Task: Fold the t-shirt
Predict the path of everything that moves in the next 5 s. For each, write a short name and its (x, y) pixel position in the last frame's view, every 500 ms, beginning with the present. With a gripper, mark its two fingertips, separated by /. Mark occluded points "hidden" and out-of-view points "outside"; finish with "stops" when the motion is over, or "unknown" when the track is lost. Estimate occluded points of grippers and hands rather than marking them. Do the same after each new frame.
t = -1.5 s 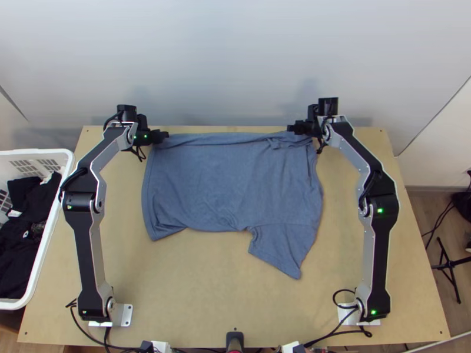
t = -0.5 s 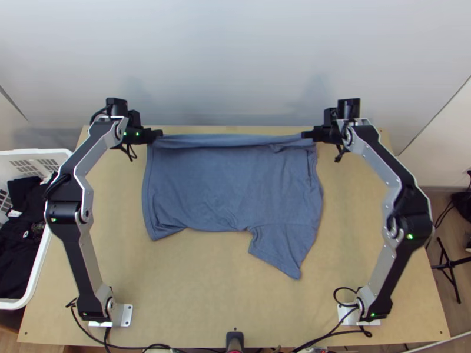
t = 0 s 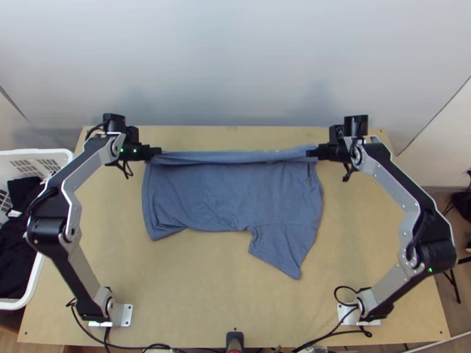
robot's left gripper: (152, 156)/(152, 156) (150, 175)/(150, 175) (135, 180)/(154, 175) (133, 208)/(153, 205) (132, 241)/(152, 237) (137, 237)/(157, 232) (138, 232)/(157, 226) stops
robot's right gripper: (316, 152)/(316, 152) (314, 179)/(314, 179) (310, 181)/(331, 182) (306, 212)/(328, 210) (303, 231)/(324, 227) (294, 257)/(314, 246) (295, 271)/(311, 255) (292, 277)/(308, 260) (291, 276)/(300, 266) (294, 277)/(298, 272) (293, 269)/(293, 269)

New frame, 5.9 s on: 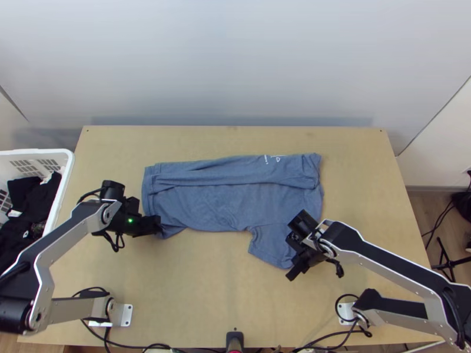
blue t-shirt: (239, 203) (238, 196) (237, 189) (237, 184) (236, 180) (236, 176) stops
robot's left gripper: (158, 232)/(161, 231) (150, 215)/(150, 215) (150, 185)/(150, 185) (145, 156)/(145, 156) (148, 156)/(148, 156) (149, 158)/(149, 158) (147, 168)/(161, 159) (142, 167)/(158, 156) (139, 177)/(154, 166) (145, 178)/(158, 168) (177, 171)/(178, 171)
robot's right gripper: (295, 265)/(295, 265) (297, 252)/(297, 251) (299, 206)/(299, 206) (308, 168)/(308, 167) (314, 150)/(315, 149) (313, 144)/(314, 144) (302, 160)/(318, 155) (326, 135)/(351, 132) (323, 137)/(349, 132) (313, 143)/(339, 138) (318, 150)/(345, 146)

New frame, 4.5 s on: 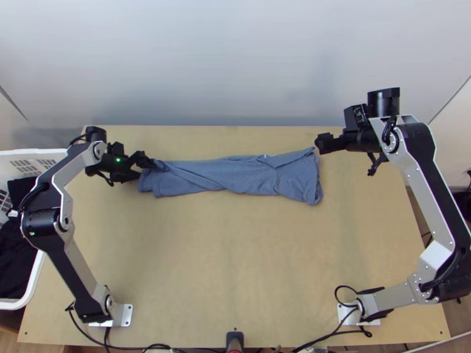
blue t-shirt: (235, 176) (239, 175) (240, 172) (245, 169) (258, 169) (270, 170) (279, 170) (286, 171) (287, 174) stops
robot's left gripper: (145, 178)/(158, 168) (177, 171)/(178, 171) (171, 154)/(171, 154) (193, 141)/(193, 141) (225, 141)/(225, 141) (257, 141)/(257, 141) (289, 139)/(289, 139) (314, 156)/(314, 156) (298, 157)/(306, 153) (293, 154)/(309, 146) (305, 147)/(307, 145)
robot's right gripper: (313, 143)/(339, 138) (318, 150)/(345, 146) (315, 161)/(341, 157) (308, 172)/(334, 170) (313, 178)/(339, 176) (318, 187)/(343, 187) (325, 190)/(351, 191) (331, 198)/(357, 201) (328, 200)/(354, 203) (326, 205)/(351, 208) (327, 206)/(352, 208)

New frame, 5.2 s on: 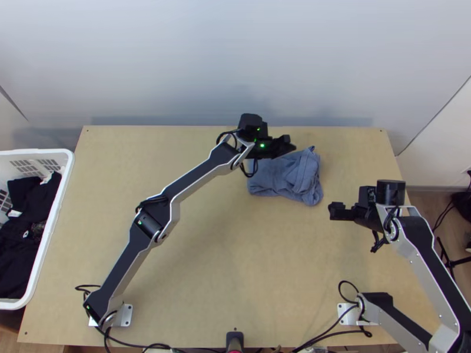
blue t-shirt: (287, 176) (287, 176) (289, 176) (290, 176) (289, 176) (285, 174) (281, 171) (291, 167) (324, 159) (356, 150) (376, 146)
robot's left gripper: (296, 148)/(296, 148) (295, 171)/(295, 171) (311, 184)/(311, 184) (332, 161)/(332, 161) (284, 143)/(294, 144) (235, 135)/(252, 137) (211, 142)/(229, 144) (198, 150)/(216, 152) (190, 153)/(208, 155) (180, 159)/(198, 160) (167, 162)/(187, 163)
robot's right gripper: (327, 206)/(352, 208) (329, 205)/(354, 206) (335, 208)/(360, 210) (335, 210)/(361, 212) (325, 199)/(345, 206) (301, 182)/(317, 191) (283, 182)/(287, 184) (314, 163)/(316, 164) (369, 154)/(372, 155) (387, 149)/(390, 151) (383, 152)/(403, 161)

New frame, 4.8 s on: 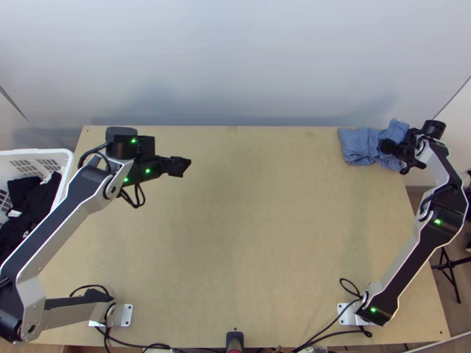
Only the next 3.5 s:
robot's left gripper: (171, 161)/(191, 162) (155, 158)/(176, 159) (104, 153)/(130, 151) (85, 179)/(111, 175) (96, 193)/(121, 193) (103, 209)/(128, 211) (104, 212)/(130, 214) (104, 212)/(130, 215)
robot's right gripper: (380, 147)/(395, 153) (396, 165)/(419, 173) (390, 174)/(419, 178) (369, 185)/(399, 187) (361, 200)/(391, 199) (347, 212)/(376, 210) (344, 215)/(372, 214) (344, 216)/(372, 214)

